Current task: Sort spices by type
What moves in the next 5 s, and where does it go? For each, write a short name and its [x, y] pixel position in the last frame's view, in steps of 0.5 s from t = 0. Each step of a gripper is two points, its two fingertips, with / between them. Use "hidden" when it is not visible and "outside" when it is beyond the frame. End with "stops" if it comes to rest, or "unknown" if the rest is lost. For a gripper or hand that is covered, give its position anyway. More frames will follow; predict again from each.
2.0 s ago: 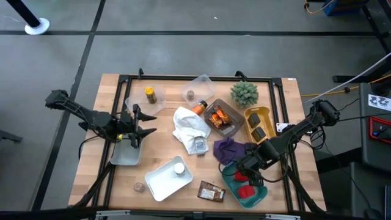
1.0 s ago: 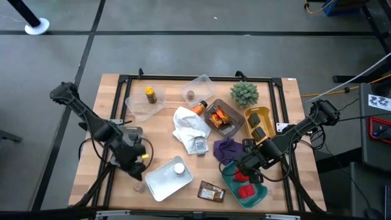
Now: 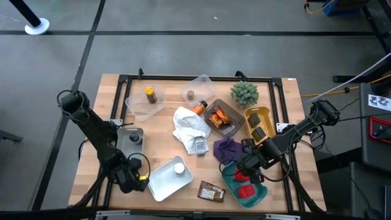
small glass spice jar: hidden hidden hidden hidden hidden hidden [146, 185] [167, 156] [188, 115] [200, 85] [205, 79]
robot's left gripper: [132, 186]/[140, 189] [133, 186]/[141, 190] [136, 188]/[144, 191] [136, 187]/[144, 190] [137, 187]/[143, 189] [136, 188]/[142, 190] [139, 188]/[144, 190] [163, 158]/[166, 159] [183, 111]/[185, 113] [198, 84]/[201, 87] [197, 79]/[201, 82]

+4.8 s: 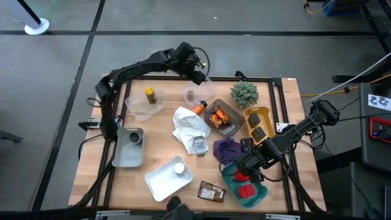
small glass spice jar: [205, 79] hidden hidden hidden hidden [195, 88] hidden hidden hidden hidden hidden
robot's left gripper: [200, 78]/[204, 81] [192, 80]/[196, 83] [190, 84]/[195, 87] [189, 88]/[194, 91] [192, 86]/[197, 90] [192, 83]/[198, 87] [194, 80]/[199, 85] [202, 99]/[205, 105] [195, 104]/[199, 111] stops
robot's right gripper: [245, 169]/[243, 158] [245, 169]/[243, 158] [244, 167]/[241, 156] [244, 167]/[241, 156] [244, 168]/[241, 156] [244, 168]/[241, 156] [244, 167]/[242, 156] [250, 161]/[247, 150] [252, 147]/[251, 135] [254, 141]/[254, 129] [254, 141]/[254, 129]

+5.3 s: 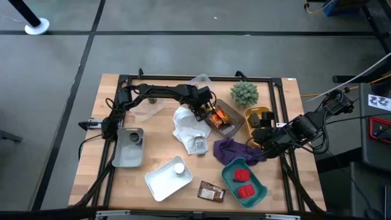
robot's left gripper: [196, 106]/[199, 112] [196, 107]/[200, 114] [198, 106]/[200, 111] [199, 101]/[201, 106] [196, 103]/[197, 108] [210, 122]/[210, 128] [216, 137]/[216, 143] [220, 143]/[219, 150] [220, 143]/[219, 150] [221, 137]/[220, 144] [226, 126]/[226, 133]
robot's right gripper: [254, 141]/[254, 129] [254, 141]/[254, 129] [254, 141]/[254, 129] [254, 141]/[254, 129] [255, 135]/[256, 123] [244, 136]/[246, 125] [235, 143]/[237, 132] [230, 146]/[232, 135] [229, 147]/[231, 136] [231, 143]/[233, 132] [234, 140]/[235, 128]

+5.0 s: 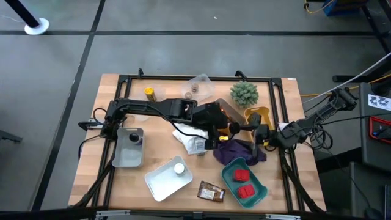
robot's left gripper: [226, 126]/[226, 133] [232, 125]/[232, 133] [236, 125]/[235, 133] [234, 126]/[234, 134] [230, 125]/[230, 137] [227, 125]/[224, 137] [232, 127]/[232, 139] [233, 126]/[234, 138] [233, 130]/[234, 141] stops
robot's right gripper: [234, 140]/[235, 128] [235, 135]/[238, 123] [237, 138]/[239, 124] [232, 136]/[232, 125] [230, 136]/[231, 126] [230, 142]/[230, 133] [230, 141]/[230, 132] [227, 144]/[228, 135] stops

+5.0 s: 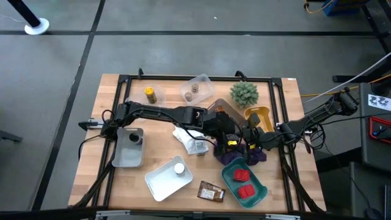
robot's left gripper: [232, 132]/[233, 143] [231, 132]/[232, 143] [233, 136]/[232, 145] [232, 137]/[232, 144] [230, 136]/[230, 143] [209, 122]/[210, 130] [174, 117]/[178, 125] [152, 134]/[158, 140] [138, 143]/[143, 149] [133, 144]/[138, 150] [136, 147]/[141, 151]

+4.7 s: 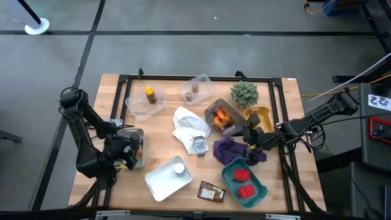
robot's left gripper: [133, 143]/[138, 148] [137, 146]/[142, 151] [138, 151]/[144, 158] [137, 150]/[143, 158] [136, 147]/[141, 153] [140, 139]/[144, 147] [142, 130]/[145, 138] [143, 126]/[147, 135] stops
robot's right gripper: [230, 150]/[231, 137] [230, 150]/[231, 136] [230, 150]/[231, 136] [230, 150]/[231, 136] [230, 150]/[231, 136] [226, 149]/[227, 136] [213, 147]/[218, 136] [198, 145]/[208, 138] [195, 146]/[205, 140] stops

